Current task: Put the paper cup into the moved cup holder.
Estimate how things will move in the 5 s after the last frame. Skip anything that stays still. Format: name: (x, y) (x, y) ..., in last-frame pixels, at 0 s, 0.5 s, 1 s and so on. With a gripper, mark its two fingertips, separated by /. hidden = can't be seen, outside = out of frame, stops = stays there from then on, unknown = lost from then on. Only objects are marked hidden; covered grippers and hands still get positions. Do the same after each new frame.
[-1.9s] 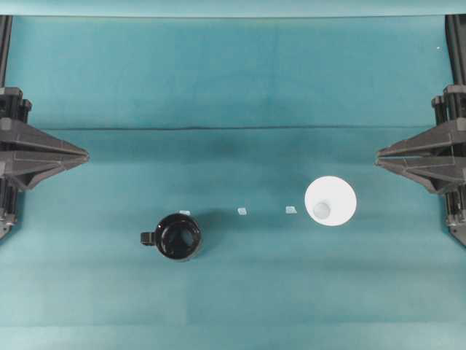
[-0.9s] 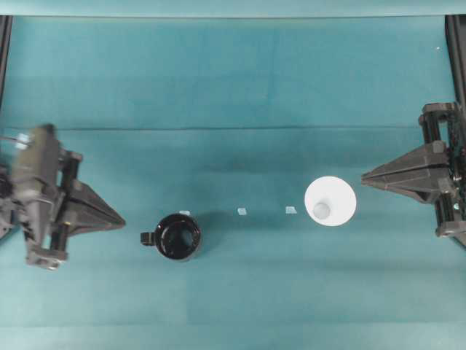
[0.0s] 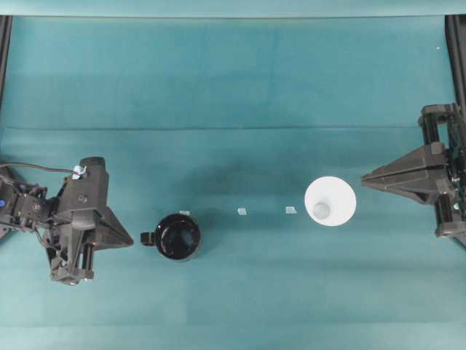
black cup holder with handle: (176, 237) (176, 237) (176, 237) (176, 237) (176, 237) (176, 237) (177, 236) (178, 234) (193, 230) (227, 202) (239, 204)
robot's left gripper: (133, 241)/(132, 243) (136, 223)/(135, 268) (143, 227)/(143, 271) (146, 214)/(148, 257) (156, 216)/(158, 260) (152, 222)/(153, 265) (155, 227)/(155, 256) (158, 236)/(158, 246) (173, 230)/(172, 241) (207, 200)/(206, 211) (219, 203)/(218, 214)

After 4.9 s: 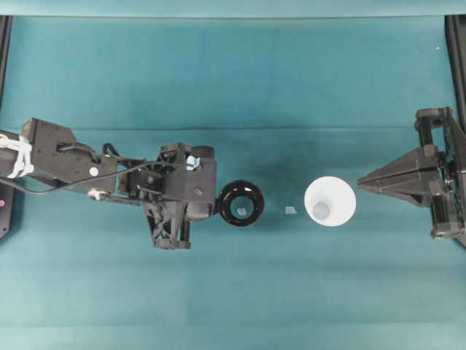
white paper cup: (331, 201) (331, 201) (331, 201) (331, 201) (331, 201) (331, 201) (331, 201) (331, 201) (330, 200) (329, 197) (318, 193)
robot's left gripper: (219, 203)/(218, 214) (218, 205)/(217, 216) (219, 205)/(218, 215) (221, 189)/(218, 231) (213, 187)/(210, 229) (189, 184)/(185, 227) (180, 183)/(176, 227) (175, 184)/(171, 227) stops
robot's right gripper: (364, 179)/(364, 178) (364, 179)/(364, 178) (364, 179)/(364, 178) (364, 179)/(364, 178) (365, 177)/(365, 176) (352, 191)/(355, 172) (338, 197)/(349, 157) (329, 193)/(344, 157) (329, 194)/(342, 163) (334, 180)/(334, 180) (328, 168)/(328, 168)

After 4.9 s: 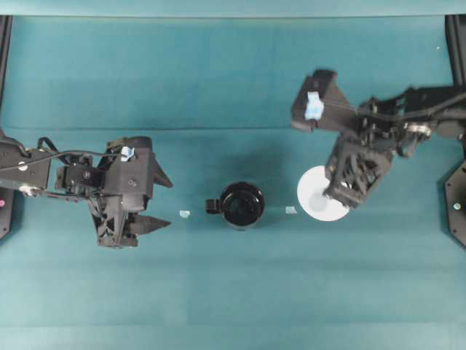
white paper cup: (325, 193) (287, 191) (250, 188) (247, 193) (243, 199) stops
robot's left gripper: (173, 184)/(170, 227) (173, 184)/(170, 227) (173, 184)/(170, 227) (173, 184)/(170, 227) (173, 184)/(170, 227) (173, 184)/(170, 227) (173, 184)/(170, 227) (173, 184)/(170, 227) (169, 182)/(166, 226) (157, 179)/(154, 223) (143, 175)/(140, 220)
robot's right gripper: (332, 173)/(332, 173) (292, 159)/(292, 159) (259, 166)/(259, 166) (250, 175)/(250, 175) (251, 177)/(251, 177) (254, 181)/(254, 180) (249, 186)/(253, 177) (243, 198)/(259, 165) (255, 193)/(270, 158) (283, 189)/(295, 152) (304, 190)/(314, 152)

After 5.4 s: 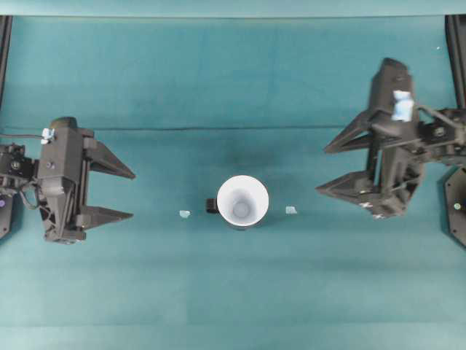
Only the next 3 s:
robot's left gripper: (134, 174)/(131, 219) (127, 172)/(123, 218) stops
robot's right gripper: (324, 187)/(332, 148) (342, 185)/(349, 146) stops

